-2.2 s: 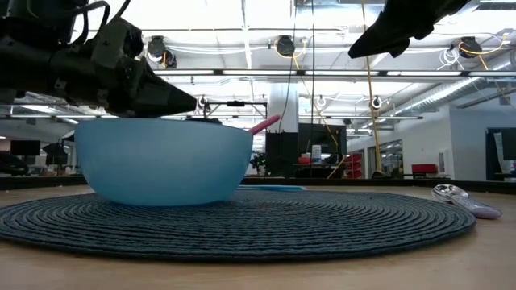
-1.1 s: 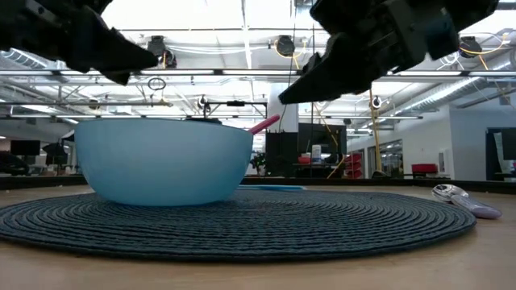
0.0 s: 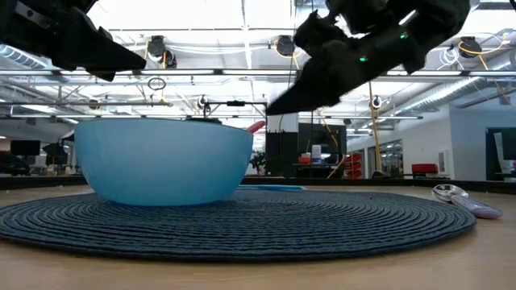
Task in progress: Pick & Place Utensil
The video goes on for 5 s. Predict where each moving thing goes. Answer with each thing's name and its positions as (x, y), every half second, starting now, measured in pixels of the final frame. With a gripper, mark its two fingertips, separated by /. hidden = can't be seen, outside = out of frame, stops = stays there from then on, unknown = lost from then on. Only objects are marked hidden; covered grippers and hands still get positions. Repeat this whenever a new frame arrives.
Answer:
metal spoon with lavender handle: (463, 201) (463, 201) (463, 201) (463, 201) (475, 201) (486, 201) (491, 200) (492, 200) (492, 199) (492, 199) (485, 196)
robot's left gripper: (145, 63)/(142, 61) (144, 71)/(141, 70) (147, 70)/(145, 69) (148, 74)/(145, 72) (148, 74)/(146, 73) (148, 74)/(146, 73) (148, 75)/(146, 73) stops
robot's right gripper: (268, 111)/(268, 112) (358, 101)/(353, 103) (440, 142)/(426, 145) (485, 196)/(451, 194) (488, 204)/(461, 201) (470, 204)/(466, 203) (477, 204)/(474, 202) (512, 205)/(502, 202) (486, 204)/(480, 202) (496, 202)/(493, 201) (483, 202)/(481, 201)

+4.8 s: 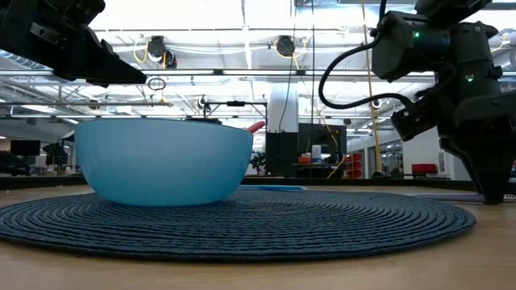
metal spoon with lavender handle: (492, 199) (476, 193) (442, 161) (375, 114) (334, 70) (323, 53) (314, 40) (288, 23) (256, 23) (223, 45) (197, 73)
robot's right gripper: (490, 202)/(488, 201) (467, 195)/(465, 195) (420, 159)/(420, 159) (359, 109)/(359, 111) (322, 63)/(322, 66) (310, 39)/(310, 42) (309, 37)/(309, 40) (283, 14)/(283, 18) (251, 13)/(252, 18) (225, 48)/(227, 53) (198, 63)/(201, 68)

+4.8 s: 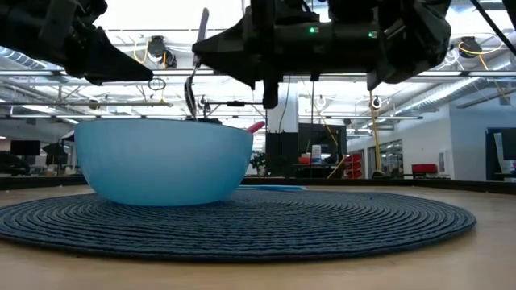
metal spoon with lavender handle: (195, 68) (201, 82) (201, 88) (176, 112) (179, 125) (181, 134) hidden hidden hidden hidden hidden
robot's left gripper: (153, 75)/(153, 73) (153, 76)/(153, 75) (154, 76)/(154, 75) (152, 74)/(152, 73) (152, 74)/(153, 73) (152, 74)/(152, 73) (152, 74)/(152, 73) (152, 75)/(152, 74) (152, 76)/(152, 75) (151, 79)/(151, 78) (149, 85)/(149, 84)
robot's right gripper: (198, 55)/(201, 60) (203, 70)/(206, 75) (203, 76)/(206, 81) (179, 98)/(183, 102) (185, 121)/(190, 125) (182, 120)/(190, 126) (179, 101)/(186, 107) (214, 106)/(220, 111) (257, 133)/(261, 135) (252, 135)/(257, 136) (226, 122)/(231, 125)

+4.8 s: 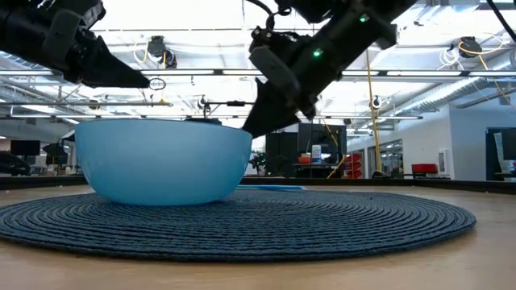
light blue bowl: (164, 160) (164, 160) (165, 160) (165, 160) (165, 160) (165, 160) (176, 152) (174, 161) stops
robot's left gripper: (150, 82)/(150, 82) (149, 85)/(149, 85) (150, 80)/(149, 78) (184, 65)/(182, 63) (232, 109)/(231, 108) (229, 135)/(229, 135) (221, 142)/(221, 142) (212, 124)/(212, 124) (225, 115)/(224, 115) (212, 128)/(211, 129) (206, 132)/(205, 133)
robot's right gripper: (243, 137)/(248, 138) (220, 138)/(224, 140) (207, 122)/(212, 124) (257, 67)/(259, 69) (311, 38)/(313, 39) (315, 35)/(316, 36) (315, 35)/(316, 36) (317, 51)/(319, 51) (313, 47)/(315, 48) stops

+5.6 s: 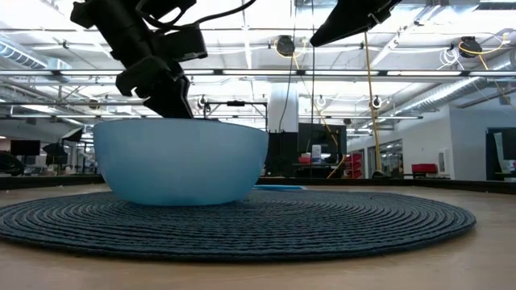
robot's left gripper: (199, 132)/(198, 133) (182, 120)/(180, 121) (163, 38)/(161, 36) (131, 8)/(128, 6) (133, 28)/(131, 26) (135, 31)/(133, 29) (149, 73)/(149, 73) (183, 96)/(181, 98) (195, 118)/(190, 122) (191, 127)/(186, 130) (191, 126)/(187, 128)
robot's right gripper: (312, 46)/(314, 46) (312, 47)/(314, 47) (286, 22)/(286, 23) (269, 31)/(268, 32) (263, 23)/(261, 26) (247, 43)/(246, 45) (260, 17)/(258, 21) (281, 11)/(277, 16) (292, 7)/(287, 12) (292, 16)/(287, 21) (292, 16)/(287, 21)

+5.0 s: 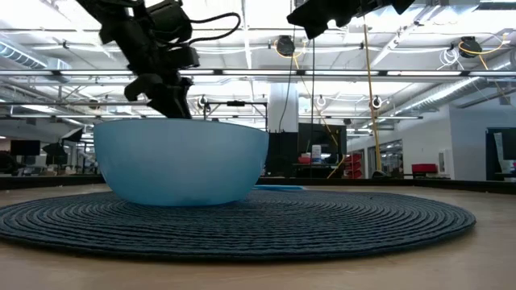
tall black cup: hidden hidden hidden hidden hidden (212, 106) (236, 63) (260, 19) (284, 6) (290, 48) (300, 56)
robot's left gripper: (191, 126)/(187, 128) (194, 144)/(191, 145) (193, 143)/(190, 144) (192, 143)/(191, 144) (189, 144)/(189, 144) (205, 104)/(204, 104) (225, 49)/(225, 49) outside outside (256, 19)/(255, 19) (254, 24)/(250, 23)
robot's right gripper: (292, 16)/(287, 21) (295, 19)/(290, 25) (295, 20)/(290, 25) (295, 20)/(289, 25) (295, 20)/(289, 25) (304, 28)/(299, 32) (339, 33)/(336, 37) (354, 24)/(351, 28) (353, 18)/(350, 23) (357, 12)/(353, 17) (356, 11)/(352, 16)

